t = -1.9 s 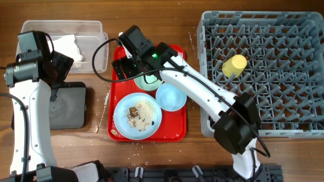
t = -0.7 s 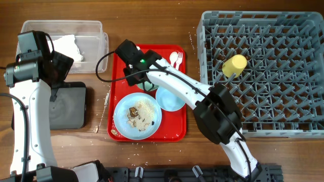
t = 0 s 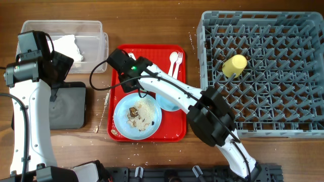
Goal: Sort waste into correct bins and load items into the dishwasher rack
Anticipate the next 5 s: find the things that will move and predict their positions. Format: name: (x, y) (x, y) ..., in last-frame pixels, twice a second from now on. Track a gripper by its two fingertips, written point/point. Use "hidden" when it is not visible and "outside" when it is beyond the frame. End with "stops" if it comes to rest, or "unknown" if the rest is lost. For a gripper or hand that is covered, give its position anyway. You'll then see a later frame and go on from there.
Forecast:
green bowl: hidden (204, 46) (267, 33) (267, 42) (267, 53) (266, 64) (266, 67) (265, 66) (265, 68) (265, 71) (265, 71)
robot's right gripper: (133, 82)/(133, 82) (198, 15)/(198, 15) (284, 24)/(284, 24) (267, 37)/(267, 37) (269, 42)/(270, 43) (295, 42)/(300, 52) (262, 57)/(265, 59) (280, 69)/(280, 69) (262, 59)/(262, 59) (268, 59)/(270, 60) (176, 63)/(193, 64)

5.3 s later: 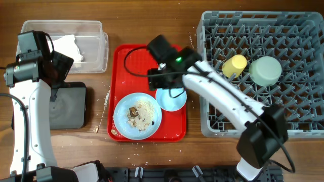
light blue bowl: (171, 97) (171, 96) (187, 88) (223, 81) (226, 87) (232, 94) (241, 99) (242, 99) (241, 98) (241, 98) hidden
white plastic fork: hidden (176, 67) (175, 55) stops
white plastic spoon: hidden (169, 67) (162, 65) stops
robot's right gripper: (151, 85)/(167, 84) (156, 93)/(160, 92) (162, 69)/(162, 69) (229, 63)/(229, 63) (225, 81)/(225, 81) (250, 85)/(255, 89) (246, 85)/(247, 85) (252, 96)/(255, 98) (233, 70)/(238, 73) (171, 33)/(187, 34) (172, 50)/(183, 51)

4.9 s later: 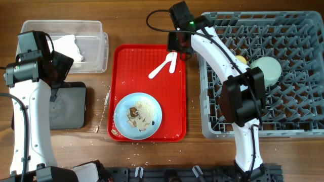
white plastic fork: (175, 55) (175, 55) (175, 55) (175, 55) (175, 55) (190, 38) (206, 40) hidden (205, 42) stops
robot's right gripper: (171, 47)/(183, 49) (169, 58)/(178, 59) (173, 58)/(178, 59) (171, 58)/(178, 59) (172, 59)/(177, 59) (180, 45)/(182, 45) (214, 37)/(216, 37) (199, 42)/(210, 43) (154, 53)/(164, 55) (163, 56)/(170, 58) (163, 61)/(167, 63)

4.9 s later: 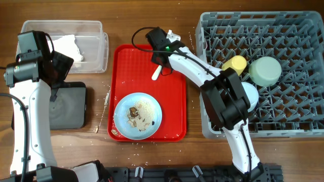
white plastic spoon: (161, 64) (163, 67) (159, 65) (157, 64) (161, 67) (172, 64) (189, 48) (215, 45) (210, 66) stops
robot's left gripper: (52, 90)/(65, 65) (52, 90)/(65, 65) (52, 90)/(65, 65) (52, 90)/(65, 65) (52, 90)/(65, 65) (52, 90)/(65, 65) (52, 90)/(65, 65) (52, 90)/(65, 65) (52, 90)/(65, 65) (52, 90)/(65, 65) (90, 82)/(102, 60)
robot's right gripper: (161, 58)/(167, 60) (169, 65)/(169, 65) (160, 38)/(167, 40) (154, 62)/(161, 63) (163, 66)/(169, 68) (167, 68)/(169, 69) (196, 27)/(198, 27) (212, 40)/(216, 40) (189, 47)/(204, 47) (256, 14)/(280, 28) (263, 17)/(287, 32)

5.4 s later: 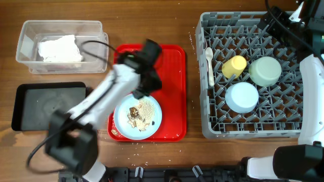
light blue plate: (138, 116) (138, 116) (135, 116) (120, 106) (94, 89) (55, 90) (48, 90) (46, 89) (46, 87) (43, 84) (52, 90)
rice and food scraps: (141, 115) (141, 116) (139, 116) (125, 108) (99, 94) (62, 96) (57, 102) (57, 110) (57, 111) stops
robot's left gripper: (143, 93)/(155, 88) (160, 113)/(168, 111) (156, 113)/(156, 113) (150, 104)/(150, 104) (114, 77)/(114, 77) (66, 68)/(66, 68) (53, 69)/(53, 69) (43, 66)/(43, 66) (37, 67)/(37, 67) (28, 70)/(28, 70) (36, 76)/(36, 76)

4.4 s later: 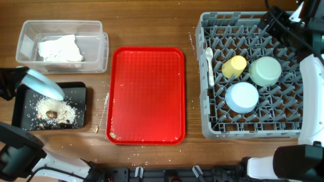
light blue plate: (42, 83) (50, 89) (80, 88) (129, 80) (136, 83) (142, 86) (142, 86) (142, 86) (140, 87) (162, 58) (183, 49)
robot's left gripper: (28, 69)/(28, 69) (32, 74)/(32, 74) (83, 71)/(83, 70) (154, 66)/(154, 66) (159, 77)/(163, 75) (98, 66)/(114, 53) (37, 95)/(50, 67) stops
robot's right gripper: (263, 17)/(287, 32) (263, 17)/(287, 32) (263, 17)/(287, 32) (263, 17)/(287, 32) (263, 17)/(287, 32) (264, 16)/(287, 32) (186, 23)/(206, 31) (150, 78)/(165, 75) (159, 86)/(166, 85) (202, 43)/(203, 43) (256, 42)/(256, 42)

